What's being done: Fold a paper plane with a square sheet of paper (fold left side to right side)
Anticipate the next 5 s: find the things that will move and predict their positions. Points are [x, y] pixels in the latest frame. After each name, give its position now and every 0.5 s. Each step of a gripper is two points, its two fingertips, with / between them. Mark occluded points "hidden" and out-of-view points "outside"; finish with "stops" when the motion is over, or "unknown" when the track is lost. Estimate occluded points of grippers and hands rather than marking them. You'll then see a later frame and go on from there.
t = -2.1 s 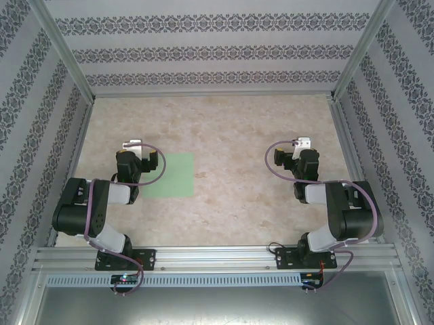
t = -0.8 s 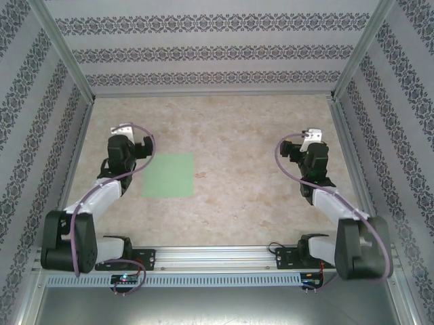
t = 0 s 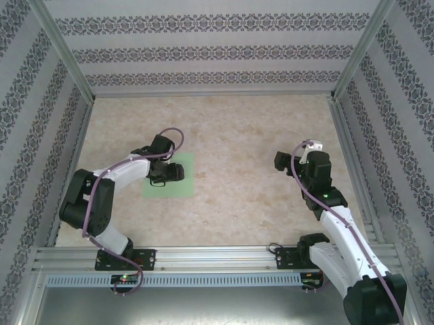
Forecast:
green square paper sheet: [168, 175] [182, 169] [200, 163] [213, 163] [214, 163] [214, 163] [215, 162] [221, 151] [228, 141] [228, 146] [227, 153]
robot's left gripper: [167, 178]/[180, 177] [177, 175]/[189, 175] [207, 166]/[218, 167] [204, 164]/[216, 164] [192, 171]/[203, 169] [191, 174]/[202, 172] [192, 173]/[202, 171] [190, 173]/[201, 171] [183, 148]/[197, 147] [200, 135]/[207, 142] [210, 144]/[210, 144]
robot's right gripper: [281, 153]/[305, 158] [281, 155]/[305, 159] [279, 158]/[303, 162] [251, 156]/[273, 158] [226, 146]/[246, 146] [220, 152]/[241, 151] [215, 156]/[234, 155] [211, 164]/[219, 163] [223, 144]/[227, 144] [228, 152]/[230, 148] [233, 153]/[237, 147]

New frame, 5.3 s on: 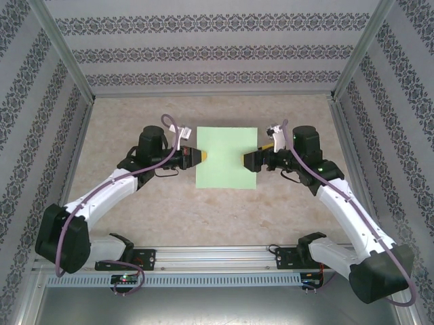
green square paper sheet: [227, 158] [214, 182] [211, 177] [212, 175] [218, 175] [220, 175] [221, 175] stops
robot's left gripper: [206, 155]/[206, 155] [195, 181]/[196, 181] [195, 173]/[196, 173] [195, 171]/[202, 170] [208, 169]/[216, 166] [212, 170]/[219, 168] [213, 169]/[217, 168] [213, 169]/[218, 168] [201, 172]/[211, 170] [208, 173]/[219, 170] [210, 174]/[219, 172]
robot's right gripper: [242, 157]/[258, 151] [242, 166]/[254, 167] [233, 176]/[233, 176] [230, 179]/[230, 179] [231, 179]/[231, 179] [228, 166]/[236, 169] [219, 171]/[225, 174] [222, 173]/[222, 174] [231, 175]/[232, 176] [233, 175]/[234, 176] [233, 171]/[239, 172]

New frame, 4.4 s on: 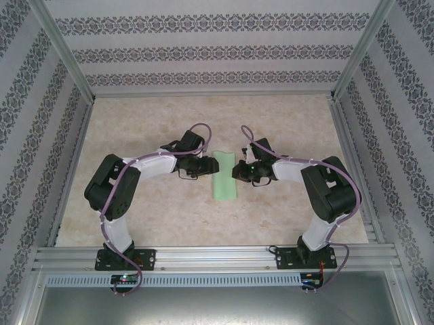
robot's right gripper: [233, 176]/[234, 176] [232, 174]/[236, 175] [247, 166]/[258, 171] [249, 157]/[264, 165] [250, 157]/[265, 164] [251, 157]/[265, 165] stops

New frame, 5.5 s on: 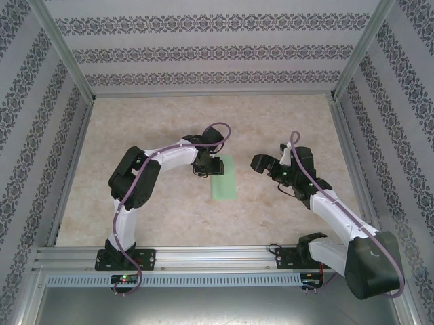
robot's left gripper: [209, 174]/[219, 174] [209, 174]/[219, 174] [210, 174]/[219, 174] [209, 174]/[219, 174] [209, 174]/[219, 174] [210, 174]/[220, 174] [210, 174]/[220, 174] [210, 174]/[220, 174] [209, 174]/[220, 174] [208, 161]/[219, 161] [219, 174]/[225, 174]
robot's right gripper: [252, 161]/[268, 168] [253, 161]/[268, 169] [253, 161]/[268, 169] [247, 169]/[258, 175] [240, 171]/[247, 175] [240, 171]/[247, 175] [237, 173]/[242, 175] [229, 174]/[231, 175] [229, 178]/[231, 179] stops

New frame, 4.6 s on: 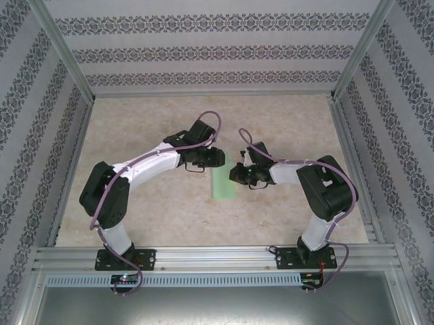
robot's left gripper: [214, 162]/[222, 162] [218, 175]/[224, 174] [212, 178]/[217, 178] [210, 167]/[214, 167] [218, 176]/[223, 176] [218, 177]/[222, 176] [218, 176]/[222, 176] [217, 177]/[221, 176] [216, 185]/[220, 185] [213, 196]/[216, 196] [212, 206]/[214, 207]
robot's right gripper: [230, 178]/[231, 179] [230, 178]/[231, 179] [231, 178]/[231, 179] [231, 179]/[232, 179] [231, 179]/[232, 179] [231, 167]/[232, 167] [225, 166]/[226, 166] [225, 166]/[226, 167] [225, 167]/[226, 167] [224, 169]/[225, 169] [224, 170]/[225, 170]

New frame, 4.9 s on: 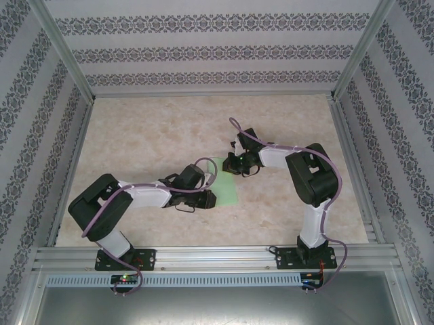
robot's left gripper: [212, 203]/[215, 203] [207, 201]/[209, 201] [219, 184]/[221, 184] [221, 189]/[223, 189] [221, 188]/[224, 188] [221, 188]/[223, 188] [220, 177]/[222, 177] [217, 175]/[218, 175] [215, 170]/[217, 170] [205, 159]/[207, 159] [217, 159]/[219, 159]
robot's right gripper: [224, 170]/[225, 170] [224, 169]/[225, 170] [224, 169]/[225, 169] [224, 166]/[226, 167] [233, 170]/[233, 170] [234, 194]/[235, 194] stops

